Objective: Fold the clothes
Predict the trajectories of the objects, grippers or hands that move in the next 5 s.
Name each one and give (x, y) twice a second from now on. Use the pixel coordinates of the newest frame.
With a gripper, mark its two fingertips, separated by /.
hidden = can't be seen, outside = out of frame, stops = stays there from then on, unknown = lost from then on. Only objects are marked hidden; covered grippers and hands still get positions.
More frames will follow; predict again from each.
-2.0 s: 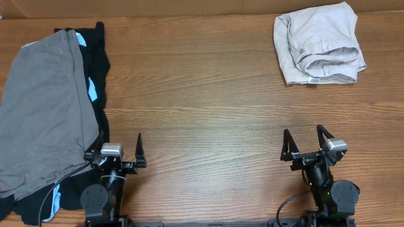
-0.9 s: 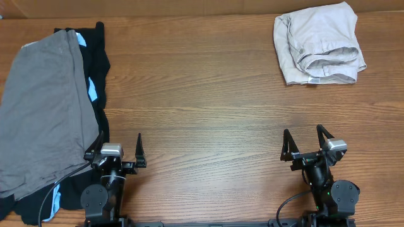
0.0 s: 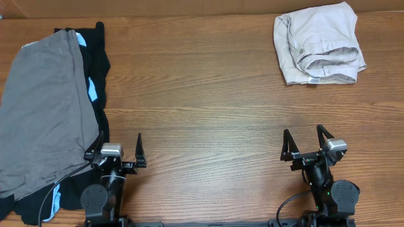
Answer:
robot's left gripper: (104, 132)/(138, 134) (104, 132)/(138, 133) (102, 128)/(139, 132) (94, 103)/(132, 108) (90, 54)/(126, 55) (53, 65)/(79, 58) (69, 85)/(86, 79) (54, 63)/(75, 55) (61, 72)/(79, 65) (71, 73)/(76, 71) (74, 72)/(74, 72)
robot's right gripper: (286, 130)/(317, 126) (287, 129)/(318, 125) (290, 127)/(324, 119) (297, 92)/(331, 88) (281, 72)/(309, 70) (274, 79)/(298, 80) stops

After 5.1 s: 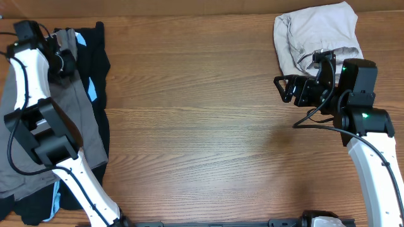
grey shorts: (45, 117) (49, 106) (151, 95) (164, 110) (164, 110) (166, 111) (167, 112) (180, 113) (199, 115) (219, 117) (221, 118)
robot's left gripper: (72, 70)/(72, 70) (59, 46)/(59, 46) (185, 55)/(186, 55) (234, 118)/(241, 123) (239, 87)/(256, 100) (162, 38)/(194, 46) (156, 33)/(188, 42) (158, 35)/(188, 44) (160, 34)/(189, 43) (156, 31)/(189, 41) (152, 31)/(185, 41)
robot's right gripper: (275, 80)/(297, 81) (276, 80)/(296, 80) (299, 78)/(318, 84) (352, 81)/(368, 97) (359, 78)/(374, 94) (273, 73)/(292, 82) (240, 85)/(256, 94) (238, 86)/(242, 88) (278, 76)/(278, 76) (274, 74)/(274, 74) (209, 101)/(223, 99)

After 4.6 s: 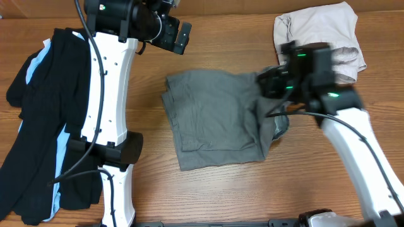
grey shorts: (223, 118) (221, 118) (218, 119) (218, 119) (218, 119) (218, 119) (218, 119) (215, 108) (210, 89) (215, 78) (230, 74)
robot's left gripper: (153, 30)/(187, 41) (151, 32)/(185, 42) (170, 67)/(196, 75) (186, 92)/(204, 94) (200, 96)/(214, 97) (198, 94)/(208, 93) (203, 92)/(203, 91) (200, 91)/(200, 91) (176, 71)/(176, 71) outside (82, 13)/(82, 13)
robot's right gripper: (253, 81)/(253, 81) (219, 98)/(235, 98) (233, 100)/(250, 101) (231, 98)/(248, 99) (231, 97)/(248, 98) (231, 95)/(248, 96) (215, 111)/(236, 106) (225, 106)/(240, 103) (263, 70)/(263, 70) (301, 32)/(301, 32) (359, 55)/(359, 55)

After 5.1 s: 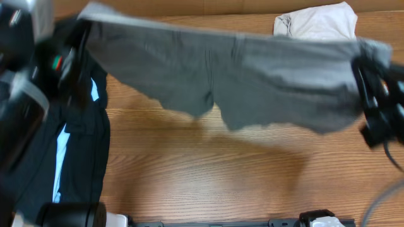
grey shorts: (232, 73) (213, 134) (208, 116) (204, 103) (202, 105) (202, 105) (202, 105) (202, 105) (202, 105) (202, 105) (207, 107)
robot's left gripper: (75, 26)/(76, 26) (87, 48)/(87, 48) (124, 36)/(124, 36) (119, 24)/(139, 24) (99, 22)/(132, 21) (75, 31)/(118, 30) (86, 42)/(127, 42) (96, 67)/(138, 69) (109, 69)/(145, 67) (117, 69)/(151, 67) (120, 58)/(153, 58)
robot's right gripper: (364, 64)/(364, 64) (336, 72)/(336, 72) (270, 34)/(270, 34) (245, 22)/(266, 23) (248, 38)/(277, 41) (236, 57)/(272, 59) (240, 103)/(280, 108) (259, 124)/(290, 138) (269, 120)/(294, 134) (266, 130)/(282, 139) (280, 127)/(289, 137)

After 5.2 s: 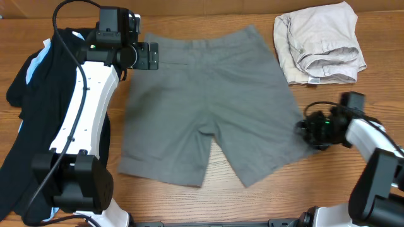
grey shorts: (211, 108) (243, 127) (243, 127) (236, 127) (211, 125) (211, 125) (211, 125) (205, 119) (189, 106) stops
robot's left gripper: (122, 55)/(154, 56) (140, 52)/(167, 55) (159, 67)/(174, 70) (159, 77)/(160, 77) (92, 92)/(105, 88) (132, 43)/(150, 47) (186, 69)/(197, 80) (177, 65)/(195, 74) (142, 60)/(158, 54) (140, 59)/(160, 48) (122, 21)/(150, 15)
robot's right gripper: (301, 127)/(308, 139) (330, 136)/(342, 159) (337, 106)/(355, 128) (317, 100)/(337, 119) (293, 92)/(313, 106) (273, 95)/(296, 109) (279, 95)/(303, 110) (280, 93)/(303, 108) (280, 87)/(303, 102) (280, 86)/(303, 101) (291, 87)/(318, 102)

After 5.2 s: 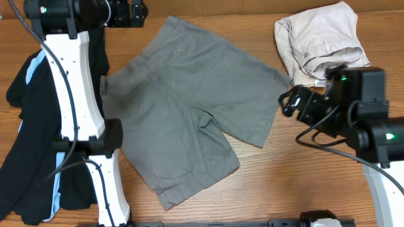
grey shorts: (189, 105) (189, 105) (189, 105) (191, 105) (200, 106) (212, 108) (230, 117) (232, 118) (226, 117) (210, 113) (191, 109)
robot's left gripper: (114, 12)/(149, 12) (80, 4)/(129, 11) (100, 23)/(141, 28) (108, 30)/(146, 35) (108, 29)/(146, 33) (114, 32)/(150, 37) (136, 54)/(165, 58) (177, 71)/(197, 82) (180, 78)/(199, 87) (145, 79)/(168, 80) (133, 74)/(159, 73)
robot's right gripper: (277, 101)/(306, 114) (244, 125)/(274, 132) (230, 146)/(251, 147) (220, 162)/(237, 160) (239, 164)/(239, 164) (274, 148)/(274, 148) (295, 135)/(311, 146) (301, 109)/(323, 125) (301, 109)/(322, 124) (290, 105)/(312, 118) (288, 87)/(312, 102)

